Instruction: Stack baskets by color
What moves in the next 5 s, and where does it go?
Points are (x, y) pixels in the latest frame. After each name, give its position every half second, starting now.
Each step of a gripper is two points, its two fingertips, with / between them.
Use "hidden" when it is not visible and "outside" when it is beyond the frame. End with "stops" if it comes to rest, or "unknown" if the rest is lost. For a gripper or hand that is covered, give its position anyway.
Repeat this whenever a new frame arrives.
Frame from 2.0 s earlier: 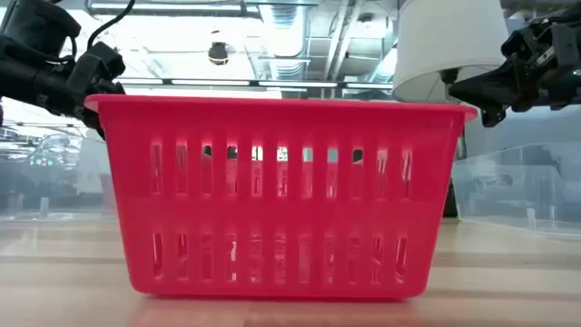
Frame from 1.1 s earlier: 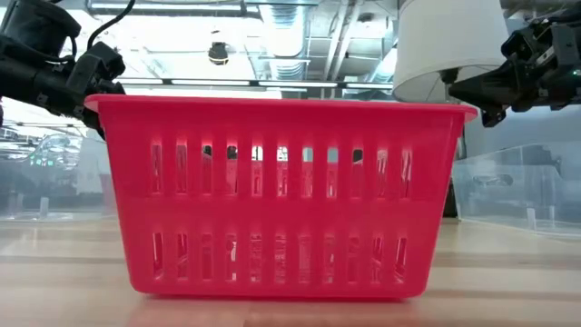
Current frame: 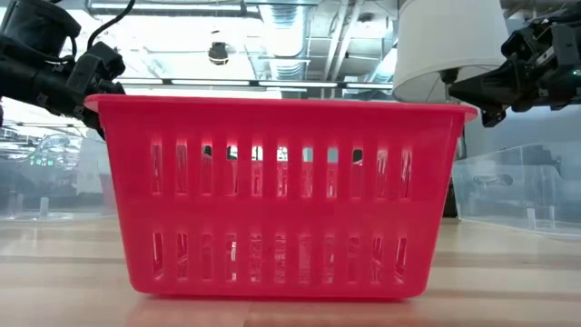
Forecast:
red slotted plastic basket: hidden hidden hidden hidden hidden hidden hidden hidden hidden (280, 55) (311, 95)
robot's left gripper: (163, 128)/(163, 128) (162, 127)/(162, 126) (162, 107)/(162, 105) (175, 44)/(175, 43) (168, 87)/(166, 86) (167, 154)/(155, 160) (162, 190)/(154, 194) (156, 197)/(156, 197) (209, 143)/(209, 143) (312, 21)/(312, 21) (344, 78)/(344, 78)
robot's right gripper: (453, 94)/(450, 98) (453, 94)/(450, 98) (453, 78)/(449, 82) (453, 46)/(450, 52) outside/(426, 2) outside (388, 2)/(380, 25) (388, 6)/(381, 27) (410, 26)/(406, 48) (471, 68)/(464, 74) (497, 31)/(488, 40)

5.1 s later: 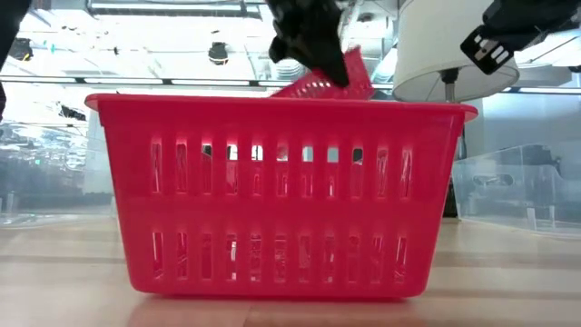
red slotted plastic basket: (281, 194) (281, 194) (281, 194) (281, 194) (281, 194) (281, 194) (281, 194) (281, 194) (281, 194) (283, 195) (296, 197)
robot's left gripper: (345, 91)/(345, 91) (328, 135)/(328, 135) (323, 145)/(323, 145) (322, 148)/(323, 148) (323, 148)/(325, 148) (329, 136)/(330, 136) (319, 127)/(319, 127) (307, 134)/(307, 134) (310, 125)/(314, 122) (279, 64)/(269, 39) (281, 158)/(280, 147)
robot's right gripper: (496, 33)/(487, 42) (497, 41)/(488, 49) (496, 46)/(487, 54) (496, 46)/(488, 54) (496, 46)/(488, 54) (497, 46)/(488, 54) (497, 46)/(488, 54) (497, 46)/(488, 54) (497, 46)/(488, 54) (497, 44)/(489, 52) (508, 60)/(498, 67)

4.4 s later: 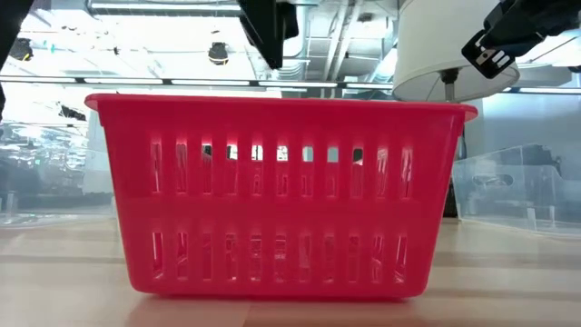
red slotted plastic basket: (281, 194) (294, 197) (307, 199) (320, 202) (285, 120) (275, 105) (288, 123) (292, 143) (283, 157) (282, 170) (282, 170)
robot's left gripper: (275, 68)/(266, 44) (291, 139)/(289, 123) (277, 187)/(275, 183) (290, 151)/(290, 151) (241, 69)/(241, 69) (226, 104)/(226, 104) (238, 117)/(238, 117) (239, 137)/(239, 137) (235, 138)/(235, 138) (222, 141)/(247, 135) (219, 139)/(246, 133)
robot's right gripper: (497, 43)/(488, 52) (504, 54)/(495, 62) (517, 69)/(508, 76) (514, 62)/(505, 70) (497, 29)/(488, 38) (455, 29)/(449, 37) (448, 33)/(442, 39) stops

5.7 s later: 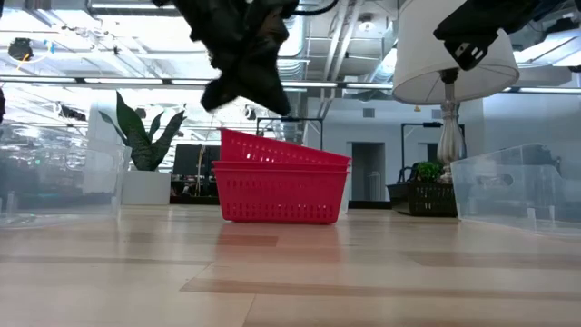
red slotted plastic basket: (282, 170) (282, 170) (282, 173) (282, 180) (281, 184) stops
clear plastic bin: (54, 176) (54, 176) (54, 176) (54, 176) (54, 176) (54, 176) (54, 176) (61, 175) (144, 125) (279, 42) (318, 96)
robot's left gripper: (289, 114)/(289, 114) (266, 98)/(266, 98) (258, 147)/(258, 147) (297, 76)/(297, 76) (294, 61)/(295, 52) (145, 90)/(132, 80) (92, 162)/(68, 159) (77, 178)/(71, 178) (136, 93)/(136, 93) (272, 23)/(272, 23) (286, 108)/(286, 108)
robot's right gripper: (444, 33)/(439, 40) (441, 36)/(438, 44) (432, 44)/(428, 51) (460, 91)/(459, 97) (455, 80)/(457, 87) (442, 72)/(444, 85) (447, 70)/(447, 84) stops

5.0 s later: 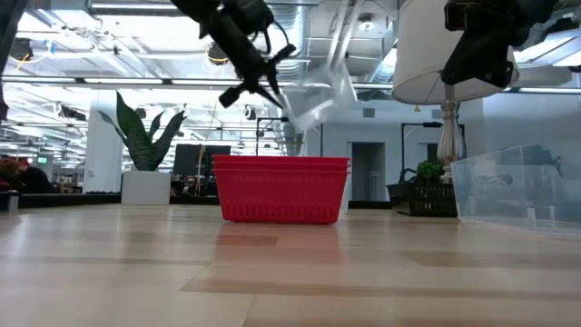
clear plastic bin: (318, 96) (317, 127) (300, 141) (299, 142) (296, 146) (293, 156) (292, 163) (292, 163) (292, 163) (294, 163) (300, 154)
robot's left gripper: (286, 108)/(286, 108) (283, 139)/(283, 139) (269, 145)/(269, 145) (272, 144)/(272, 144) (267, 152)/(267, 152) (265, 153)/(272, 150) (267, 141)/(283, 135) (265, 141)/(279, 138) (264, 139)/(273, 138) (267, 149)/(273, 149) (280, 135)/(280, 135)

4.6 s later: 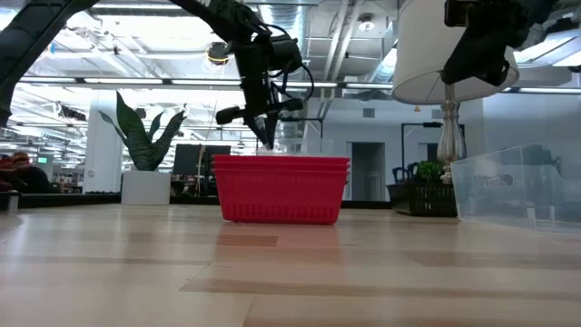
clear plastic bin: (294, 163) (302, 151) (294, 148) (275, 154) (270, 164) (276, 173) hidden hidden hidden hidden hidden
robot's left gripper: (270, 149)/(271, 149) (276, 134)/(276, 134) (269, 136)/(269, 136) (249, 140)/(249, 140) (242, 156)/(242, 156) (258, 161)/(258, 161) (256, 161)/(265, 159) (268, 120)/(289, 113) (300, 38)/(317, 24) (305, 1)/outside (295, 0)/outside
robot's right gripper: (449, 71)/(448, 83) (448, 70)/(447, 82) (448, 70)/(447, 82) (448, 70)/(448, 82) (449, 72)/(449, 84) (454, 76)/(453, 87) (454, 76)/(454, 88) (482, 62)/(480, 77) (568, 118)/(579, 124) (579, 141)/outside outside

